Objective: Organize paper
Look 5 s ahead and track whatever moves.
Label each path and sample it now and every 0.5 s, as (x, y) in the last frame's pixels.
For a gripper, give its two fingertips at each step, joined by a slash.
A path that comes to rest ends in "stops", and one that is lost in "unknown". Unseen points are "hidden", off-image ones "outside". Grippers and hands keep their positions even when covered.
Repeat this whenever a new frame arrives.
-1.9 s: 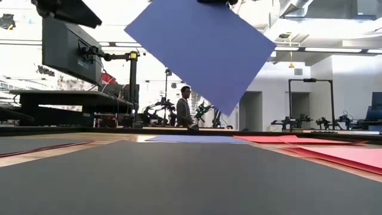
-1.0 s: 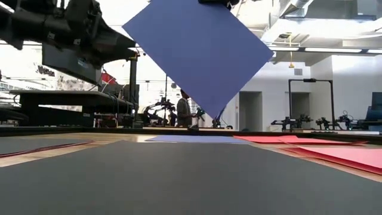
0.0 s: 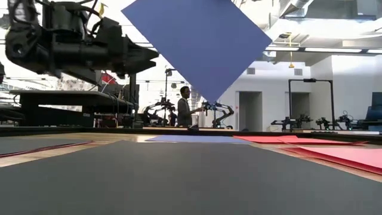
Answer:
blue paper sheet: (197, 26) (209, 20) (210, 15) (211, 13) (207, 31) (195, 54) (198, 83) (200, 87) (199, 91) (198, 96) (195, 104)
robot's left gripper: (156, 63)/(159, 55) (189, 59)/(193, 52) (184, 64)/(189, 61) (195, 49)/(196, 46) (191, 51)/(191, 51) (169, 44)/(169, 44) (165, 72)/(165, 72) (168, 71)/(168, 71) (167, 59)/(167, 59) (165, 66)/(165, 66) (163, 90)/(163, 90)
robot's right gripper: outside outside outside outside (211, 1)/(211, 1) (217, 26)/(217, 26) (220, 54)/(220, 54) (221, 62)/(221, 62) (220, 53)/(220, 53) (221, 54)/(221, 54) (228, 77)/(228, 77)

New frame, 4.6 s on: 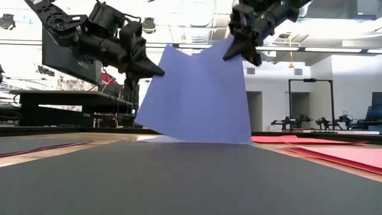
blue paper sheet: (198, 97) (195, 106) (192, 114) (190, 120) (189, 121) (189, 120) (186, 119) (164, 125) (162, 127) stops
dark gray paper sheet: (186, 178) (183, 178) (180, 179) stops
robot's left gripper: (164, 74)/(164, 74) (163, 95)/(163, 95) (164, 102)/(164, 102) (160, 108)/(160, 108) (160, 108)/(160, 108) (159, 110)/(159, 110) (159, 109)/(159, 109) (157, 108)/(157, 108) (154, 111)/(154, 111) stops
robot's right gripper: (223, 59)/(223, 59) (229, 78)/(229, 78) (223, 94)/(223, 94) (219, 104)/(219, 104) (218, 103)/(220, 105) (228, 89)/(233, 96) (237, 78)/(240, 85) (232, 65)/(233, 72) (246, 112)/(249, 115) (244, 136)/(245, 136) (240, 142)/(240, 142)

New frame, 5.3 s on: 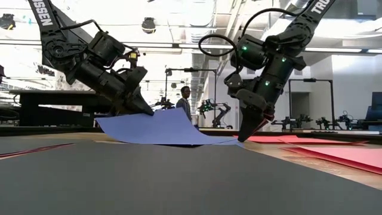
blue paper sheet: (161, 128) (166, 133) (172, 137) (174, 139) (174, 139) (174, 139) (175, 139) stops
robot's left gripper: (152, 114)/(152, 114) (155, 116)/(159, 112) (144, 121)/(147, 120) (152, 102)/(143, 106) (167, 125)/(156, 131) (187, 137)/(175, 144) (195, 133)/(185, 140) (200, 139)/(190, 146) (215, 127)/(209, 134) (226, 125)/(222, 132) (209, 128)/(202, 133)

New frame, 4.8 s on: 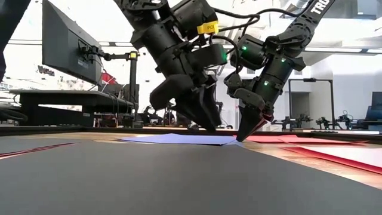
robot's left gripper: (219, 126)/(214, 131) (208, 129)/(201, 134) (196, 136)/(189, 139) (194, 109)/(189, 110) (188, 132)/(183, 136) (201, 139)/(195, 145) (205, 134)/(201, 140) (204, 136)/(199, 141) (205, 138)/(199, 144) (211, 140)/(206, 146) (212, 138)/(209, 144)
robot's right gripper: (239, 143)/(239, 143) (231, 137)/(231, 137) (229, 128)/(229, 128) (235, 131)/(235, 131) (244, 136)/(244, 136) stops

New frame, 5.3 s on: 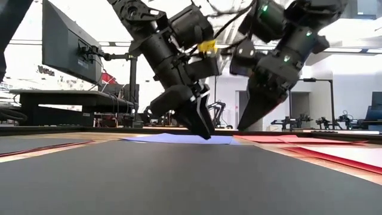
robot's left gripper: (213, 133)/(209, 139) (216, 111)/(212, 114) (199, 117)/(197, 120) (198, 118)/(195, 121) (198, 118)/(195, 121) (208, 109)/(204, 112) (221, 92)/(219, 95) (233, 111)/(230, 115) (227, 109)/(224, 111) (213, 129)/(208, 132) (214, 132)/(209, 136)
robot's right gripper: (240, 130)/(240, 130) (240, 122)/(240, 122) (237, 130)/(237, 130) (232, 151)/(232, 151) (234, 127)/(234, 127) (241, 125)/(241, 125) (239, 113)/(239, 113) (257, 104)/(257, 104) (251, 102)/(251, 102) (254, 120)/(254, 120) (244, 145)/(244, 145)

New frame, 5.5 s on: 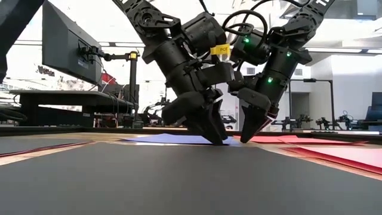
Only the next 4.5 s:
robot's left gripper: (224, 141)/(220, 147) (233, 135)/(231, 141) (237, 131)/(236, 137) (228, 99)/(226, 102) (191, 109)/(187, 110) (164, 101)/(162, 102) (150, 123)/(149, 127) (136, 123)/(134, 127) (129, 137)/(126, 141) (134, 141)/(131, 144)
robot's right gripper: (244, 146)/(244, 146) (243, 146)/(243, 146) (242, 146)/(242, 146) (239, 144)/(239, 144) (235, 141)/(235, 141) (235, 141)/(235, 141) (238, 143)/(238, 143) (240, 139)/(240, 139) (244, 145)/(244, 145) (239, 145)/(239, 145)

